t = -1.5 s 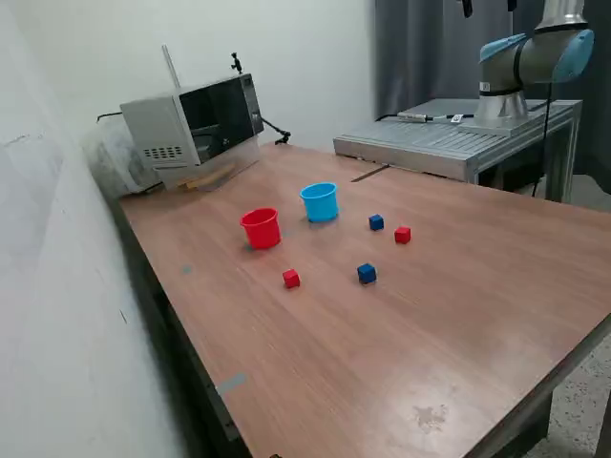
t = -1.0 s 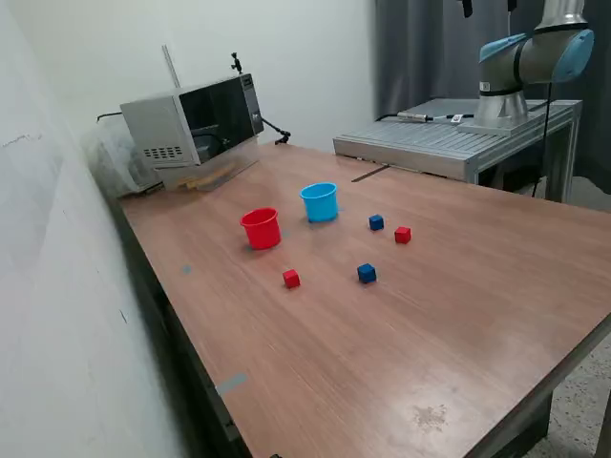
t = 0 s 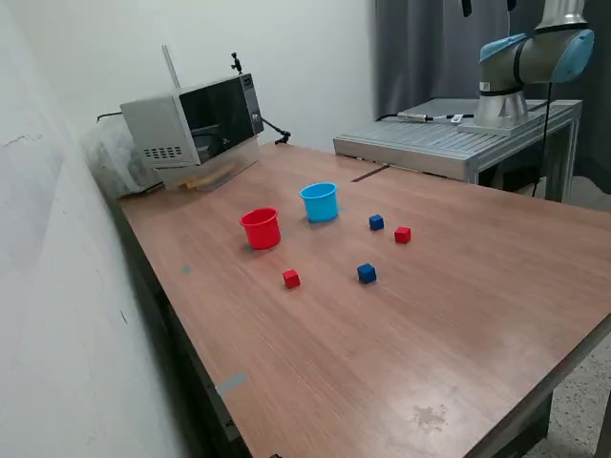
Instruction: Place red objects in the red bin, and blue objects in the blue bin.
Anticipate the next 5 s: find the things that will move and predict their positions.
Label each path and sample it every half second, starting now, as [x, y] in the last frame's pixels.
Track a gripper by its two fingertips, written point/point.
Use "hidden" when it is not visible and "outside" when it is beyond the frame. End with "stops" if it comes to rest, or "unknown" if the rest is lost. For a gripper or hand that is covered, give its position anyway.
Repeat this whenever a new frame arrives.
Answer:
blue cube: [376, 222] [376, 222] [376, 222] [376, 222] [376, 222] [376, 222] [376, 222] [376, 222] [376, 222] [375, 217] [372, 205]
gripper: [469, 15]/[509, 8] [444, 8]/[484, 0] [428, 14]/[463, 7] [388, 75]/[412, 76] [369, 142]/[387, 150] [370, 172]/[387, 183] [369, 193]/[386, 206] [370, 205]/[387, 218] [368, 212]/[386, 226] [364, 213]/[382, 227] [370, 223]/[370, 223]

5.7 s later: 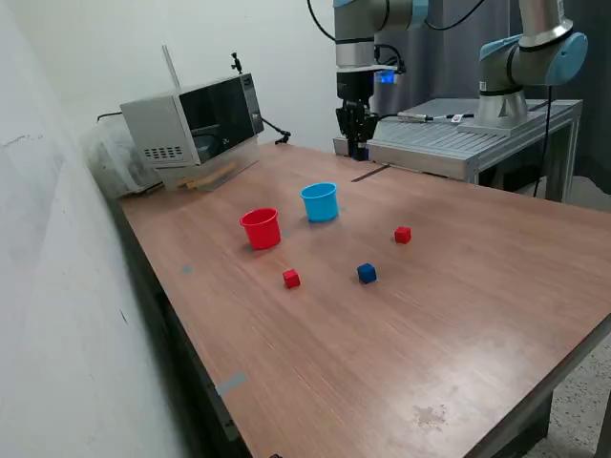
blue cube: [360, 154] [342, 164] [323, 173] hidden hidden hidden hidden hidden hidden hidden hidden
gripper: [357, 158]/[357, 158] [316, 172]/[316, 172] [314, 181]/[314, 181] [311, 161]/[321, 170] [360, 91]/[389, 92] [381, 77]/[415, 74] [365, 134]/[393, 138] [364, 221]/[392, 236] [362, 244]/[392, 260] [360, 255]/[389, 273] [372, 273]/[372, 273]

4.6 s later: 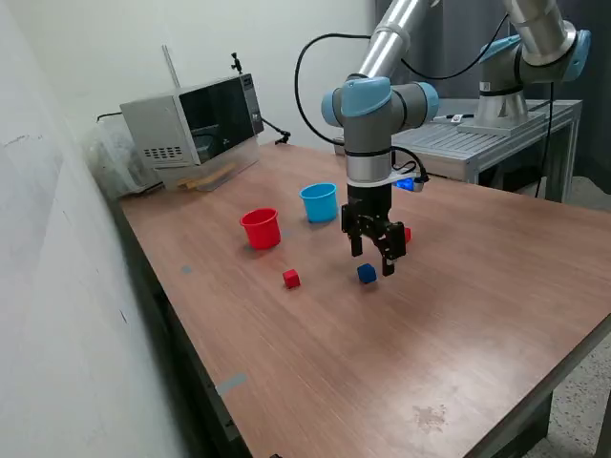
blue cube: [367, 273] [368, 274] [365, 248] [353, 187] [333, 157] [324, 170] [320, 177] hidden hidden hidden hidden
gripper: [360, 257]/[389, 275] [371, 273]/[371, 273] [367, 256]/[367, 256] [359, 169]/[359, 169] [332, 153]/[332, 153] [323, 168]/[323, 168] [319, 175]/[319, 175] [319, 173]/[319, 173] [336, 123]/[358, 128] [386, 108]/[427, 107] [390, 168]/[432, 168]

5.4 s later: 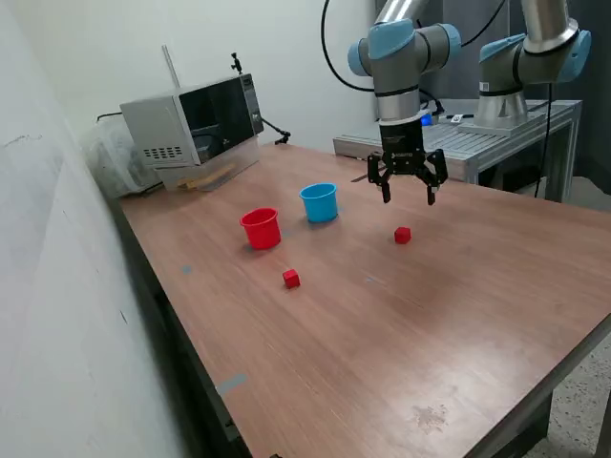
red cube: [403, 235] [403, 235] [403, 235] [403, 235] [403, 235] [403, 235] [401, 233] [392, 202] [354, 158] [293, 170] [263, 197]
gripper: [390, 202]/[431, 204] [395, 212]/[435, 214] [397, 220]/[437, 222] [396, 229]/[434, 231] [394, 231]/[433, 234] [385, 230]/[421, 234] [404, 240]/[404, 240] [396, 213]/[396, 213] [359, 150]/[359, 150] [286, 178]/[286, 178] [264, 205]/[264, 205]

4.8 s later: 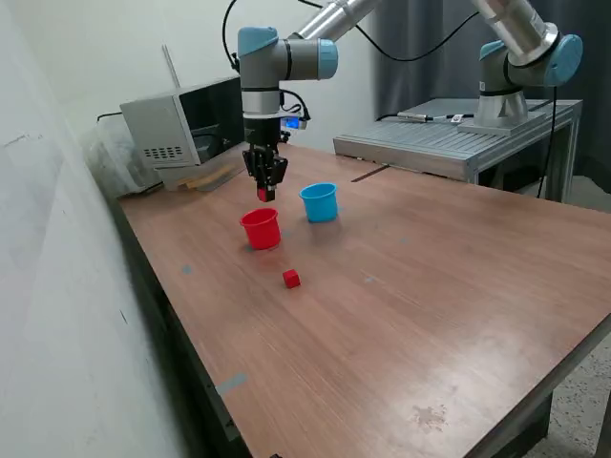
gripper: [267, 199]/[267, 199] [263, 208]/[263, 208] [259, 207]/[259, 207] [253, 178]/[273, 187] [290, 124]/[316, 128] [320, 104]/[347, 105] [299, 181]/[321, 191] [298, 243]/[318, 259] [291, 257]/[309, 276] [285, 265]/[301, 283] [291, 282]/[291, 282]

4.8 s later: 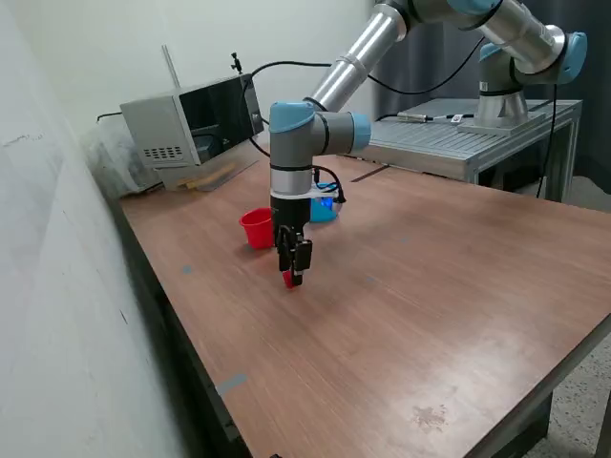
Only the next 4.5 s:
red cube: [291, 279] [291, 260] [287, 208] [268, 180] [252, 190] hidden hidden hidden hidden hidden
gripper: [288, 275]/[294, 282] [291, 278]/[291, 278] [293, 201]/[293, 201] [264, 176]/[264, 176] [247, 193]/[247, 193] [248, 198]/[248, 198] [250, 182]/[258, 194] [326, 90]/[348, 94] outside outside

